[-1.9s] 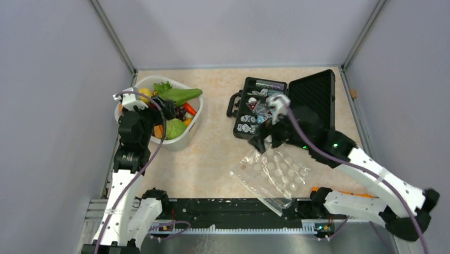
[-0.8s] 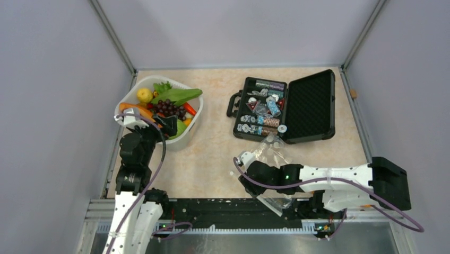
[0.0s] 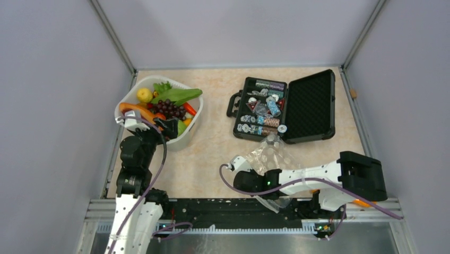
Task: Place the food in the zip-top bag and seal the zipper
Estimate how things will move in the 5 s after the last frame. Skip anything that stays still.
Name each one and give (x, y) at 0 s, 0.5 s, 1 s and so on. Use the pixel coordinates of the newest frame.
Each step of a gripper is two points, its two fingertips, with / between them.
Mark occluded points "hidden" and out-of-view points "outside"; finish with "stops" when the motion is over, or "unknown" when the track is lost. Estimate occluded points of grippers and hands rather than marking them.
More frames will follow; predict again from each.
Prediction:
clear dotted zip-top bag: (271, 174) (265, 172) (258, 162) (255, 158) (252, 154) (252, 149) (252, 151) (249, 153) (247, 148) (247, 145) (247, 143)
robot's left gripper: (159, 123)/(176, 118) (169, 125)/(185, 122) (194, 145)/(205, 148) (214, 160)/(222, 166) (224, 158)/(230, 162) (227, 150)/(232, 153) (231, 142)/(238, 147) (231, 143)/(232, 144) (224, 139)/(224, 139) (220, 138)/(228, 142) (228, 142)/(228, 142)
robot's right gripper: (249, 183)/(249, 183) (239, 174)/(239, 174) (241, 156)/(241, 156) (239, 151)/(239, 151) (238, 145)/(238, 145) (245, 141)/(245, 141) (244, 141)/(244, 141) (237, 144)/(237, 144) (235, 138)/(235, 138) (237, 131)/(237, 131) (237, 132)/(238, 131)

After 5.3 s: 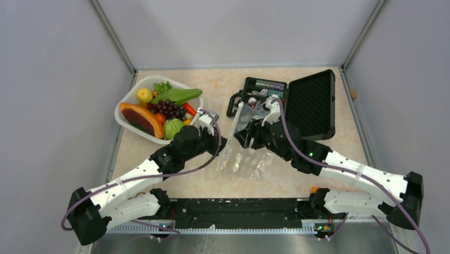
clear dotted zip-top bag: (248, 142) (245, 144) (243, 146) (243, 146) (243, 148) (241, 149) (237, 144) (243, 135) (248, 132) stops
robot's left gripper: (230, 141)/(230, 141) (233, 134)/(233, 134) (232, 135)/(232, 135) (232, 135)/(232, 135) (233, 137)/(233, 137) (232, 136)/(232, 136) (214, 131)/(214, 131) (216, 127)/(217, 127) (217, 128)/(227, 129) (199, 126)/(220, 129) (167, 113)/(188, 110)
robot's right gripper: (236, 133)/(246, 131) (232, 129)/(243, 129) (235, 129)/(243, 129) (236, 131)/(239, 131) (239, 133)/(241, 133) (240, 132)/(240, 132) (237, 134)/(237, 134) (242, 118)/(242, 118) (239, 126)/(239, 126) (235, 125)/(235, 125) (234, 127)/(234, 127)

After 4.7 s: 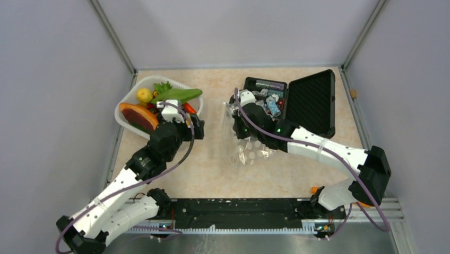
bunch of dark red grapes: (169, 109) (169, 109) (169, 109) (169, 109) (169, 109) (166, 108) (165, 106) (179, 105) (200, 108) (221, 121) (221, 124)
robot's left gripper: (181, 121)/(203, 121) (169, 105)/(190, 102) (157, 105)/(176, 99) (158, 110)/(173, 103) (163, 108)/(168, 105) (161, 107)/(162, 107) (160, 103)/(161, 102) (175, 101)/(175, 101) (194, 103)/(195, 103) (217, 117)/(218, 117) (218, 118)/(218, 119)

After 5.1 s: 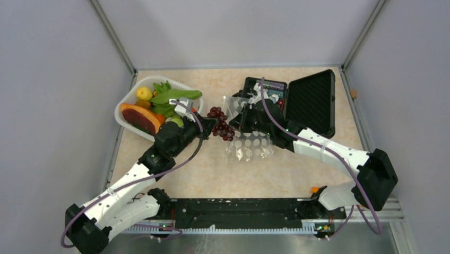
clear dotted zip-top bag: (249, 130) (247, 127) (248, 125) (252, 129) (254, 131) (254, 131) (253, 135) (253, 137) stops
bunch of dark red grapes: (221, 124) (218, 124) (224, 127) (232, 132) (235, 134) (237, 137) stops
robot's left gripper: (217, 118)/(217, 119) (216, 119)/(217, 119) (229, 126)/(229, 126) (234, 127)/(235, 127) (232, 125)/(238, 130) (225, 123)/(239, 132) (208, 132)/(223, 139) (209, 147)/(217, 147) (214, 144)/(220, 144) (219, 143)/(224, 143) (224, 142)/(224, 142)

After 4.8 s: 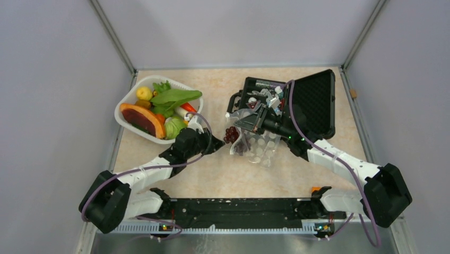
clear dotted zip-top bag: (254, 137) (253, 142) (261, 143) (258, 145) (257, 146) (248, 147) (239, 149) (231, 150) stops
bunch of dark red grapes: (236, 140) (235, 140) (242, 143) (240, 144) (238, 144) (236, 148) (233, 153) (231, 157) stops
robot's left gripper: (223, 143)/(224, 143) (224, 137)/(224, 137) (219, 121)/(222, 122) (215, 142)/(225, 144) (220, 142)/(227, 143) (228, 143)/(228, 143) (226, 135)/(226, 135) (220, 133)/(222, 133) (212, 133)/(224, 139) (205, 118)/(221, 126) (213, 133)/(222, 136)
robot's right gripper: (235, 122)/(235, 122) (237, 123)/(237, 123) (244, 126)/(244, 126) (244, 127)/(244, 127) (242, 127)/(242, 127) (241, 127)/(241, 127) (241, 129)/(241, 129) (242, 133)/(242, 133) stops

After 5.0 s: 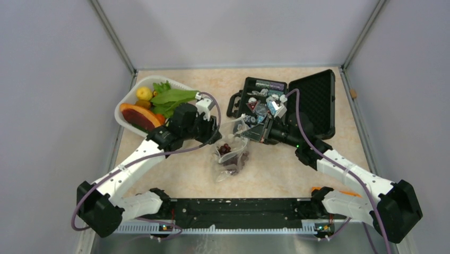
clear dotted zip-top bag: (231, 150) (231, 149) (231, 148) (234, 145) (244, 146) (242, 147) (240, 148) (238, 149) (234, 149) stops
bunch of dark red grapes: (233, 158) (232, 157) (229, 155) (230, 151) (244, 153) (244, 155) (243, 156) (245, 157) (242, 157) stops
robot's left gripper: (215, 134)/(221, 136) (224, 135)/(224, 135) (223, 133)/(223, 133) (226, 131)/(226, 131) (231, 133)/(231, 133) (224, 140)/(224, 140) (213, 131)/(224, 133) (183, 115)/(205, 114) (149, 106)/(169, 97) (136, 98)/(153, 87) (137, 98)/(151, 90)
robot's right gripper: (243, 133)/(243, 133) (239, 135)/(245, 135) (242, 141)/(243, 141) (255, 134)/(255, 134) (264, 129)/(264, 129) (256, 134)/(256, 134) (250, 130)/(250, 130) (246, 131)/(246, 131) (243, 131)/(243, 131) stops

